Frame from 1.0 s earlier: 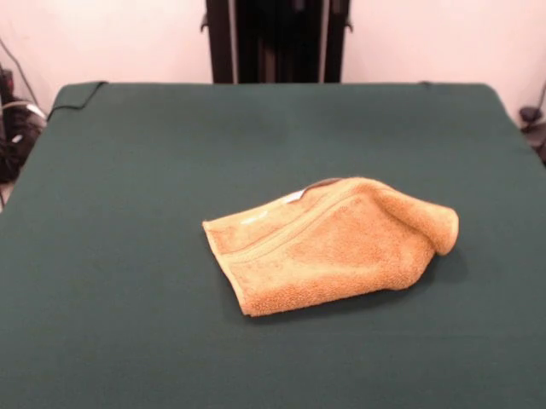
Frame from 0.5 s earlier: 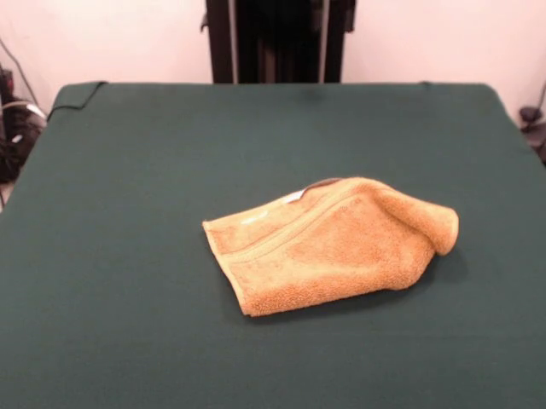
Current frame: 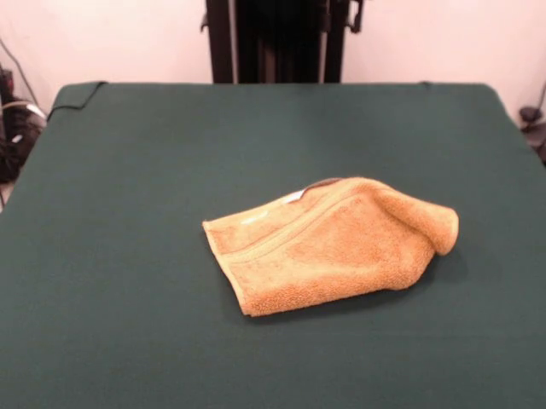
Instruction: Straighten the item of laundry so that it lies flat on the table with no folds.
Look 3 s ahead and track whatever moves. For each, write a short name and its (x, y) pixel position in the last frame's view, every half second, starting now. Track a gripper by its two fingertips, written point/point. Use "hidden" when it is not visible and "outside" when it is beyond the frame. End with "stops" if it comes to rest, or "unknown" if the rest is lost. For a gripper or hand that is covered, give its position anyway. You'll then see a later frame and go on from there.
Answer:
gripper: (353, 31)/(330, 30) (363, 2)/(340, 1) outside outside outside outside outside

